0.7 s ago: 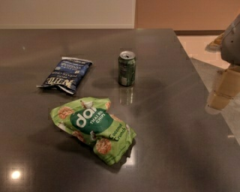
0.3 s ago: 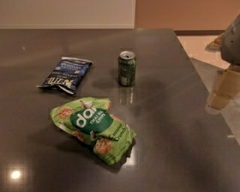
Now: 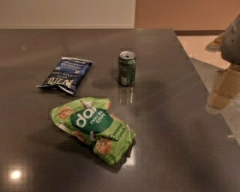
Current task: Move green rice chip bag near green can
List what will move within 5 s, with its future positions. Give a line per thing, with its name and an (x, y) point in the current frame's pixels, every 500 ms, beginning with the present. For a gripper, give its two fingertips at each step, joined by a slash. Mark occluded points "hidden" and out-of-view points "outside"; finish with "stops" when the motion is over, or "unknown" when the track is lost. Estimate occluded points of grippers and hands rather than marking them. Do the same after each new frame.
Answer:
green rice chip bag: (95, 128) (95, 128) (95, 128) (95, 128) (95, 128) (95, 128) (95, 128) (95, 126) (98, 123) (103, 117) (112, 105)
robot gripper: (212, 112)/(207, 49) (197, 112)/(189, 51) (175, 120)/(169, 62) (151, 133)/(149, 76) (133, 142)/(137, 85) (115, 152)/(123, 96) (107, 157)/(113, 105) (105, 153)/(110, 116) (110, 143)/(113, 123) (118, 131)/(120, 119) (130, 114)/(130, 102)

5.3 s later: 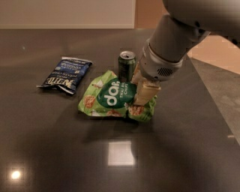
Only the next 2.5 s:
green rice chip bag: (117, 98) (123, 94) (126, 93) (128, 90) stops
robot gripper: (136, 105)/(135, 94) (142, 99)/(138, 88) (144, 96)/(139, 86) (145, 93)/(140, 83) (149, 96)/(138, 71) (153, 101)/(136, 60)

